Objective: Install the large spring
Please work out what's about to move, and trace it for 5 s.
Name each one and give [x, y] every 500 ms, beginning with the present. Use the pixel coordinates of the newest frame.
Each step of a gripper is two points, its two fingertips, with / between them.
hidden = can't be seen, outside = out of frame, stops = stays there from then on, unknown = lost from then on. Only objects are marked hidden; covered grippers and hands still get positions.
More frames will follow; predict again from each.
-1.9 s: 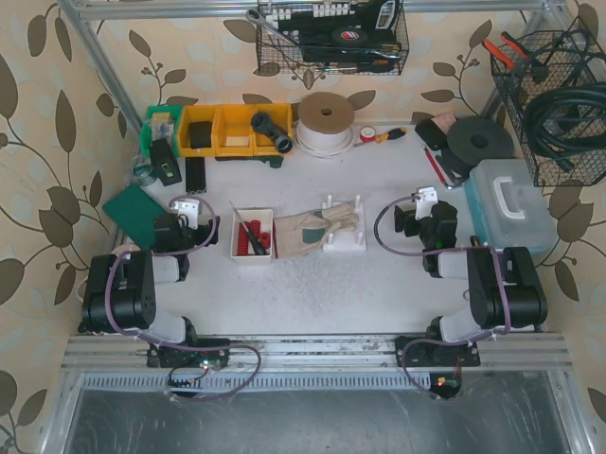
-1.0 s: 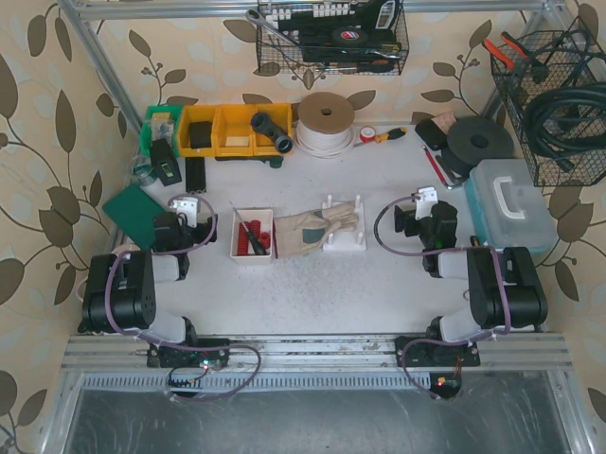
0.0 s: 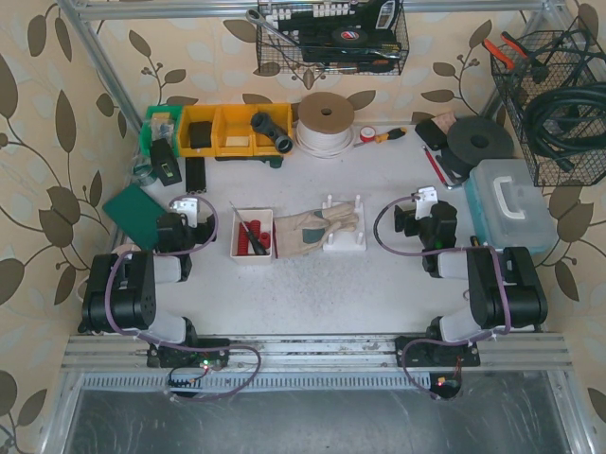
beige work glove: [313, 230] [313, 230] [313, 230] [313, 230] [313, 230] [313, 230] [312, 231] [311, 190] [343, 171] [373, 168] [388, 183]
robot's left gripper: [185, 214]/[213, 216] [184, 213]/[213, 215] [150, 187]/[182, 176] [162, 208]/[196, 196] [189, 227]/[214, 216] [197, 231]/[221, 222] [199, 229]/[222, 220] [199, 223]/[221, 213] [204, 223]/[226, 212] [216, 223]/[238, 213] [220, 231]/[241, 220]
robot's right gripper: [397, 207]/[430, 201] [396, 207]/[430, 200] [406, 162]/[446, 161] [369, 221]/[395, 224] [338, 227]/[362, 233] [327, 218]/[346, 225] [334, 224]/[336, 225] [323, 164]/[326, 164] [348, 127]/[350, 128] [403, 150]/[405, 151] [409, 164]/[427, 176]

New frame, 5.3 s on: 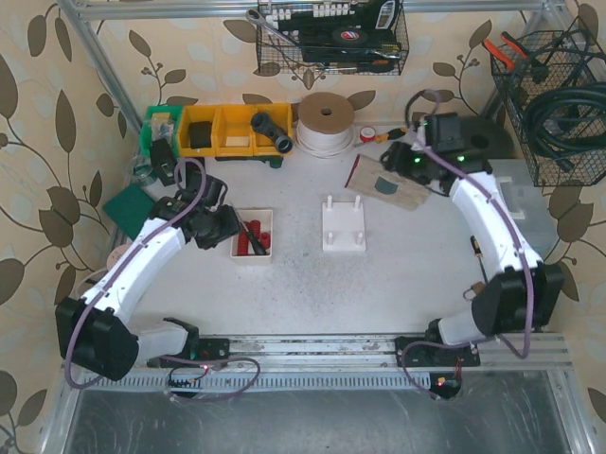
black and orange screwdriver: [251, 234] [251, 234] [250, 235] [250, 227] [248, 215] [229, 177] [229, 181] [226, 180] [226, 180] [226, 180] hidden
robot's left gripper: [220, 237]/[240, 227] [234, 235]/[249, 227] [241, 240]/[253, 234] [244, 235]/[251, 232] [244, 206]/[251, 203] [223, 169]/[229, 166] [225, 181]/[230, 177] [225, 180]/[230, 176] [219, 184]/[233, 173] [204, 175]/[226, 160] [223, 231]/[243, 223]
robot's right gripper: [382, 159]/[403, 168] [355, 184]/[377, 188] [356, 189]/[378, 194] [357, 189]/[379, 194] [355, 188]/[378, 193] [336, 197]/[358, 198] [314, 204]/[335, 202] [318, 208]/[340, 204] [325, 204]/[350, 198] [336, 212]/[360, 208] [337, 233]/[360, 229]

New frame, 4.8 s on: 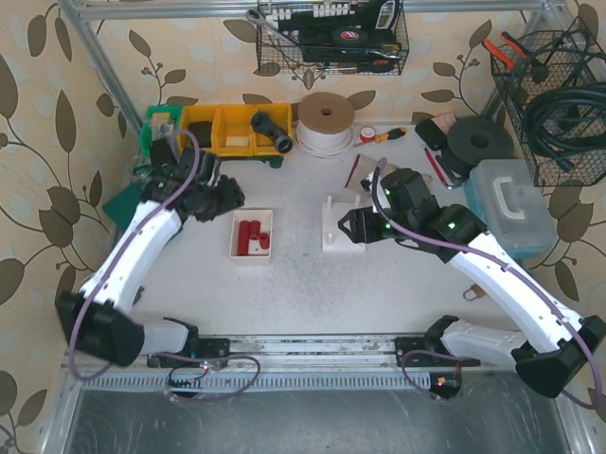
robot's left gripper: [219, 207]/[241, 196] [234, 239]/[252, 234] [252, 236]/[266, 233] [254, 241]/[264, 240] [252, 241]/[267, 239] [236, 229]/[254, 223] [171, 252]/[185, 237] [202, 247]/[211, 235] [217, 246]/[225, 236] [228, 241]/[236, 232] [228, 239]/[236, 230]
robot's right gripper: [340, 224]/[362, 220] [339, 234]/[364, 230] [338, 218]/[363, 216] [337, 213]/[362, 211] [337, 213]/[362, 211] [323, 209]/[343, 203] [263, 239]/[270, 229] [259, 243]/[265, 232] [258, 248]/[264, 235] [263, 242]/[268, 230] [259, 238]/[265, 225]

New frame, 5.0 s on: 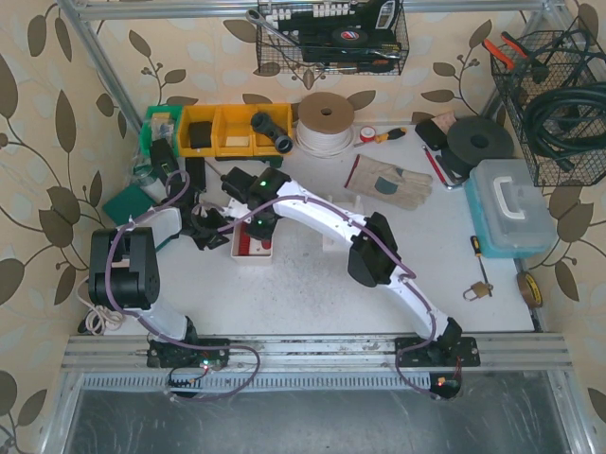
robot's left gripper: [228, 239]/[236, 230] [231, 239]/[239, 230] [232, 239]/[240, 231] [229, 236]/[237, 227] [224, 234]/[233, 224] [216, 233]/[224, 223] [211, 232]/[219, 222] [211, 233]/[219, 222] [207, 238]/[221, 220] [202, 236]/[219, 215] [199, 224]/[219, 205]
robot's right gripper: [260, 238]/[265, 225] [263, 246]/[268, 233] [267, 250]/[272, 238] [271, 249]/[277, 235] [271, 248]/[277, 234] [271, 248]/[276, 236] [272, 247]/[276, 237] [272, 246]/[276, 237] [269, 239]/[273, 230] [264, 219]/[269, 210] [296, 185]/[302, 177]

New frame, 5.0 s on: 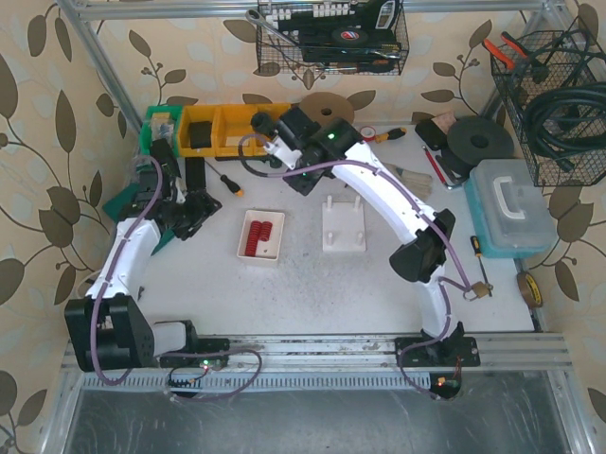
short red spring: hidden hidden [330, 184] [330, 189] [330, 194] [329, 199] [327, 201] [323, 205] [322, 206] [322, 206] hidden
robot's left gripper: [201, 223]/[220, 205] [210, 218]/[231, 202] [211, 216]/[232, 200] [213, 214]/[233, 199] [213, 214]/[233, 199] [212, 214]/[233, 199] [212, 214]/[233, 199] [211, 215]/[232, 200] [211, 216]/[232, 202] [213, 231]/[233, 217] [233, 240]/[247, 225]
robot's right gripper: [297, 184]/[304, 176] [326, 176]/[332, 169] [329, 184]/[336, 177] [330, 191]/[336, 185] [328, 192]/[334, 186] [329, 198]/[335, 192] [326, 201]/[332, 195] [319, 207]/[325, 200] [314, 208]/[330, 193] [304, 177]/[323, 166] [259, 239]/[273, 230]

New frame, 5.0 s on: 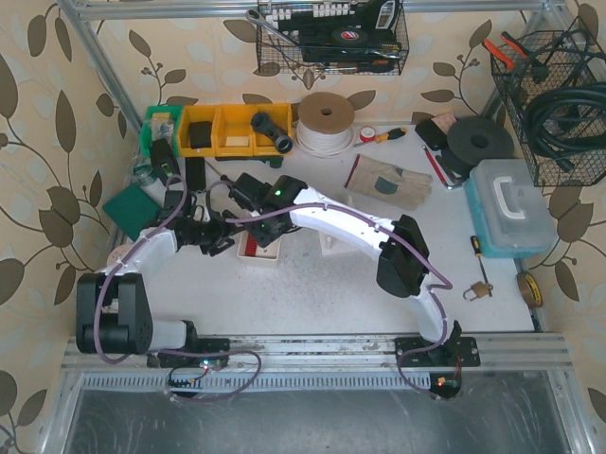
white plastic bin: [260, 237] [263, 236] [266, 235] [267, 235] [268, 235] stops
medium red spring: hidden hidden hidden hidden hidden hidden hidden hidden [269, 228] [271, 223] [287, 220]
robot's left gripper: [233, 241]/[247, 226] [240, 250]/[251, 233] [244, 251]/[255, 234] [207, 240]/[221, 224] [206, 238]/[220, 223] [207, 238]/[221, 223] [207, 238]/[221, 223] [209, 224]/[223, 209] [226, 205]/[231, 187] [256, 201]/[258, 184] [281, 215]/[284, 201]
robot's right gripper: [260, 239]/[273, 229] [270, 245]/[279, 239] [274, 247]/[281, 242] [264, 238]/[275, 232] [266, 236]/[280, 230] [268, 234]/[281, 230] [271, 236]/[280, 233] [270, 229]/[279, 224] [270, 235]/[277, 229] [270, 233]/[276, 227] [286, 229]/[291, 225]

